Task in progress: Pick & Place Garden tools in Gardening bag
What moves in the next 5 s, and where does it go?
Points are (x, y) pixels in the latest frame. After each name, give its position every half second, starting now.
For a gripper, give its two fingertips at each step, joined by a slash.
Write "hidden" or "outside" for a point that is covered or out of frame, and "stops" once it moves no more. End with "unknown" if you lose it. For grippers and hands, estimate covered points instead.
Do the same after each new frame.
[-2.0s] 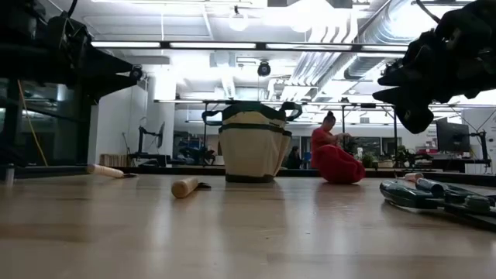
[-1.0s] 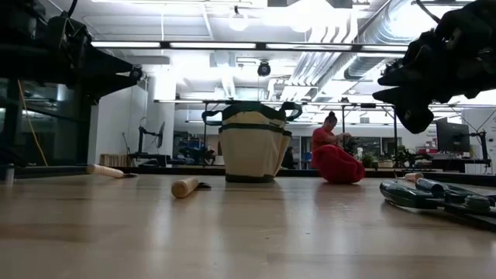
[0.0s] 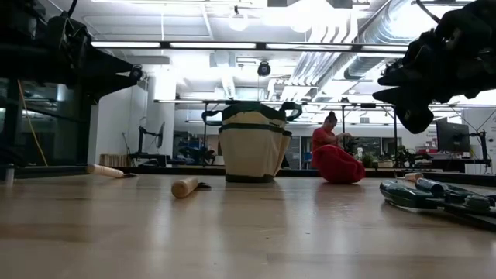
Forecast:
robot's right gripper: (377, 83)/(373, 95) (377, 83)/(373, 95) (377, 86)/(375, 99) (374, 96)/(376, 109) (371, 112)/(379, 120) (373, 114)/(383, 120) (380, 112)/(390, 120) (400, 95)/(395, 104) (472, 93)/(456, 108) (443, 135)/(461, 149) (474, 109)/(494, 127)

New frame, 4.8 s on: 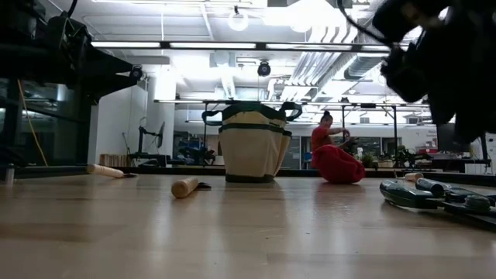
dark green garden shears: (448, 201) (448, 201) (448, 201) (449, 201) (450, 201) (452, 201) (433, 192) (360, 151) (281, 87) (263, 65) (265, 72)
robot's right gripper: (443, 117)/(462, 134) outside (440, 160)/(462, 173) (421, 172)/(442, 181) (418, 190)/(438, 197) (430, 207)/(438, 209) (406, 194)/(412, 196) (312, 130)/(315, 133) (256, 55)/(258, 58) (254, 38)/(256, 40) (267, 51)/(269, 52)

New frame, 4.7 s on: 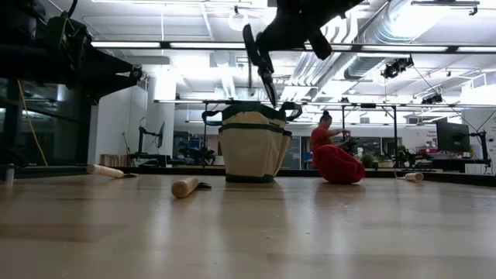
dark green garden shears: (260, 67) (268, 76) (265, 74) (246, 78) (250, 82) (247, 89) (246, 86) (245, 86) (246, 88) (243, 94) (244, 101)
robot's right gripper: (258, 45)/(260, 46) (273, 54)/(275, 56) (274, 49)/(277, 50) (253, 51)/(256, 52) (257, 57)/(260, 58) (255, 66)/(258, 67) (253, 61)/(256, 62) (252, 61)/(255, 62) (252, 65)/(255, 65) (248, 75)/(251, 75) (251, 81)/(254, 81)

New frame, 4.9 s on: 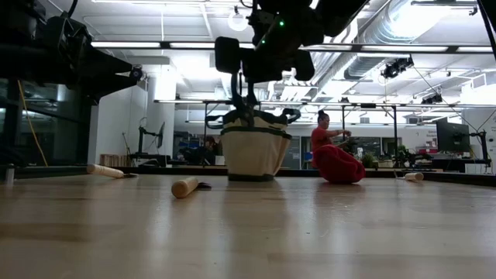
dark green garden shears: (243, 100) (248, 104) (253, 107) (257, 109) (257, 119) (258, 119) (256, 119) (258, 121) (259, 119) stops
robot's right gripper: (250, 79)/(253, 79) (255, 87)/(258, 87) (263, 85)/(266, 86) (265, 90)/(268, 90) (264, 101)/(267, 102) (263, 94)/(271, 94) (261, 94)/(272, 95) (259, 99)/(266, 100) (260, 95)/(262, 95) (263, 100)/(264, 100) (263, 95)/(264, 95)

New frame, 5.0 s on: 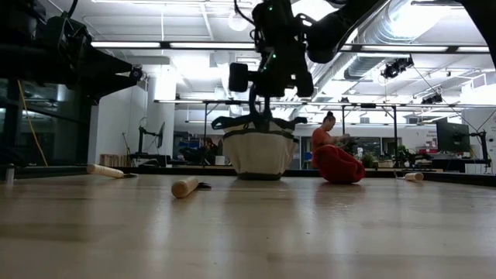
dark green garden shears: (260, 116) (260, 123) (259, 126) (259, 129) stops
robot's right gripper: (263, 95)/(264, 95) (262, 103)/(263, 103) (262, 101)/(265, 101) (260, 89)/(268, 90) (265, 77)/(280, 81) (297, 91)/(312, 100) (339, 105)/(355, 114) (360, 122)/(378, 126) (371, 145)/(390, 147) (373, 150)/(392, 151) (389, 158)/(405, 153)

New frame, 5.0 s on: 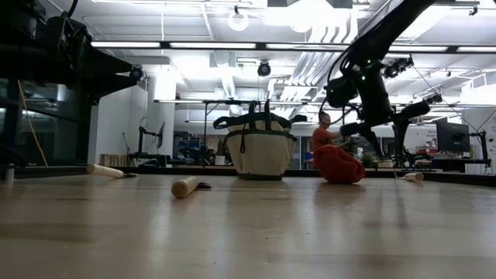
wooden-handled hand rake: (409, 177) (409, 177) (409, 177) (410, 177) (411, 177) (409, 177) (406, 177) (395, 177) (380, 172) (365, 135) (327, 103)
robot's right gripper: (389, 158)/(405, 153) (402, 161)/(419, 155) (401, 174)/(420, 167) (404, 174)/(424, 167) (418, 182)/(439, 174) (414, 183)/(432, 177) (416, 183)/(421, 181) (408, 183)/(413, 182) (403, 177)/(406, 176) (383, 143)/(387, 143) (331, 115)/(334, 117)

